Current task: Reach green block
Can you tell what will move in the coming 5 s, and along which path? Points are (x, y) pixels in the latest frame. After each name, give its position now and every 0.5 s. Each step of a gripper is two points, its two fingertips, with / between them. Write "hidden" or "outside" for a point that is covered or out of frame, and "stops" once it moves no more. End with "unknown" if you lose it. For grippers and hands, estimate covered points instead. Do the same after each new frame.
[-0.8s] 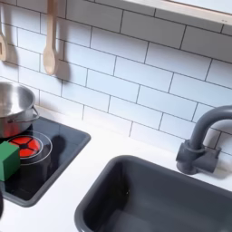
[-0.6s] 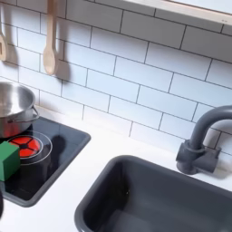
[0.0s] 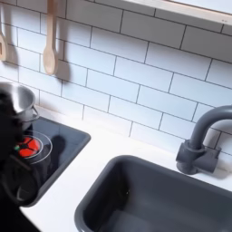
gripper: outside outside/(21, 210) outside/(12, 179) outside/(1, 159) outside outside/(3, 140) outside/(9, 140) outside/(14, 141) outside/(18, 146) outside/(18, 149) outside/(20, 155)

